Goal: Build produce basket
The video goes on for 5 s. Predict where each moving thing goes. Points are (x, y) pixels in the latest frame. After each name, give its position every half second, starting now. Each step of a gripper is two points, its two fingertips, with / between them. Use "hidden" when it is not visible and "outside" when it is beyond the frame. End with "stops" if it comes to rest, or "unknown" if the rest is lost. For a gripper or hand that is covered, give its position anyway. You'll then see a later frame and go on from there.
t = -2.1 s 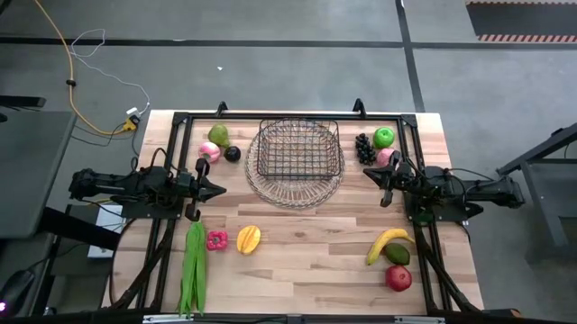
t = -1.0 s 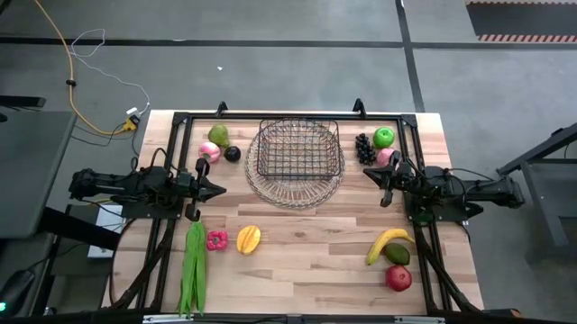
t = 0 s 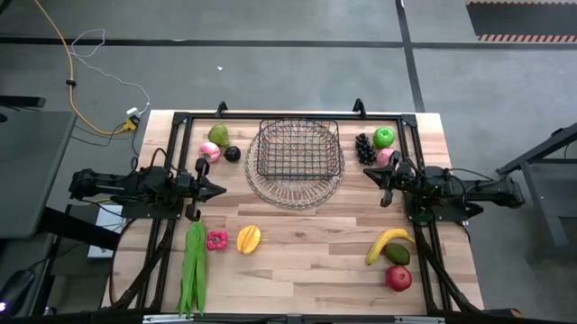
robot's right gripper: (363, 171)/(363, 171) (363, 171)/(363, 171) (363, 171)/(363, 171) (364, 169)/(364, 169) (375, 145)/(376, 144) (383, 136)/(394, 135) (385, 133)/(393, 133) (378, 134)/(384, 134) (384, 131)/(387, 131) (386, 132)/(388, 132) (392, 135)/(397, 136)

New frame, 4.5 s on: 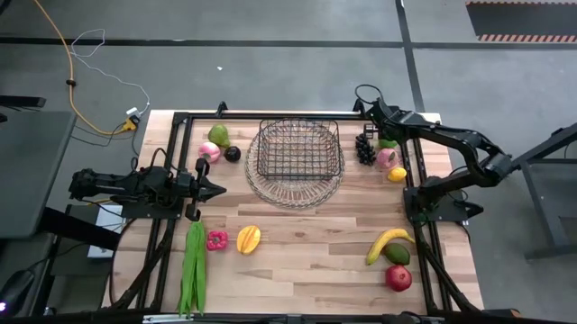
green apple: (388, 139) (387, 139) (386, 139) (386, 139) (386, 139) (386, 139) (385, 136) (384, 125) (364, 130) (341, 138) (318, 146)
robot's right gripper: (386, 132)/(388, 132) (392, 135)/(397, 136) (387, 130)/(394, 132) (385, 131)/(392, 134) (388, 132)/(390, 133) (390, 134)/(390, 134) (390, 134)/(390, 134) (387, 121)/(387, 121) (343, 117)/(343, 117) (318, 138)/(318, 138) (313, 144)/(313, 144)

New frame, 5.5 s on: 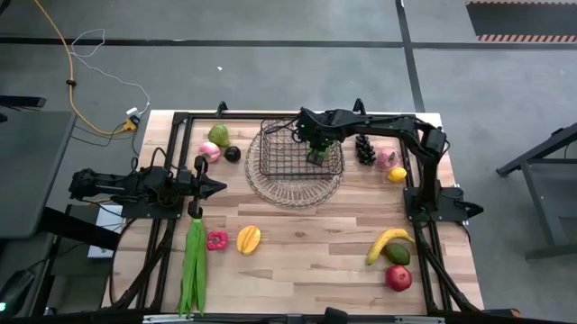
robot's left gripper: (226, 187)/(226, 187) (226, 187)/(226, 187) (227, 187)/(227, 187) (226, 186)/(226, 186) (225, 185)/(225, 185) (224, 184)/(224, 185) (230, 188)/(226, 202) (252, 207)/(251, 222) (247, 233)/(251, 242) (250, 235)/(255, 244) (246, 232)/(251, 241)
robot's right gripper: (316, 145)/(316, 145) (318, 144)/(320, 139) (325, 151)/(329, 140) (328, 170)/(332, 159) (332, 177)/(335, 165) stops

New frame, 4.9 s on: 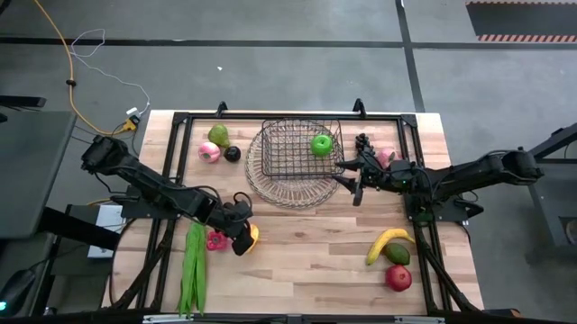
yellow starfruit: (248, 239) (247, 240) (246, 241) (248, 240) (250, 239) (253, 234) (259, 212) (266, 189) (268, 179) stops
robot's left gripper: (246, 232)/(252, 241) (246, 229)/(251, 238) (244, 234)/(249, 243) (244, 235)/(248, 244) (246, 238)/(246, 240) (246, 239)/(246, 239) (259, 203)/(259, 203) (264, 187)/(264, 187) (253, 180)/(253, 180) stops

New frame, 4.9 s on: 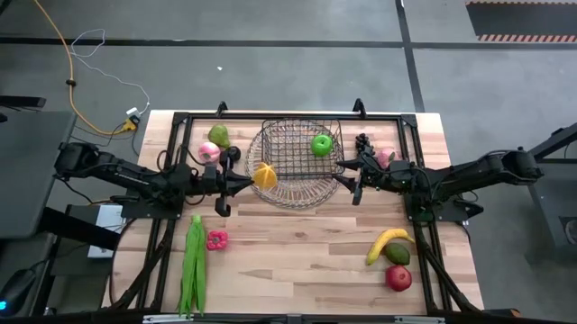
yellow starfruit: (264, 176) (265, 191) (266, 206) (273, 174) (280, 144) (283, 143) (281, 147) stops
robot's left gripper: (254, 180)/(254, 181) (256, 203)/(256, 203) (257, 209)/(257, 209) (263, 176)/(263, 176) (274, 135)/(274, 135) (281, 148)/(281, 148) (279, 144)/(279, 144) (276, 138)/(282, 143) (292, 139)/(297, 146) (272, 184)/(272, 191) (249, 181)/(249, 186)

